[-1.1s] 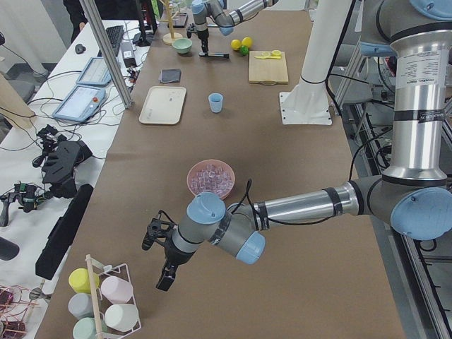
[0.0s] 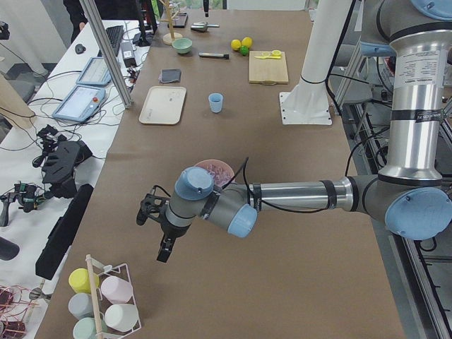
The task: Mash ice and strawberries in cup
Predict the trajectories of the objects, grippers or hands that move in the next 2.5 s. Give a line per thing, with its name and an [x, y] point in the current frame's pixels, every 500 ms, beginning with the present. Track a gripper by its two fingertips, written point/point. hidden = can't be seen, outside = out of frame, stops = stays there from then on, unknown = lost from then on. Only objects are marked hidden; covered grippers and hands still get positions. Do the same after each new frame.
robot's left gripper: [161, 256]/[169, 231] [172, 219]/[179, 195] [176, 225]/[183, 201] [177, 229]/[184, 205] stops
robot's right gripper: [207, 17]/[207, 11] [217, 3]/outside [222, 3]/outside stops

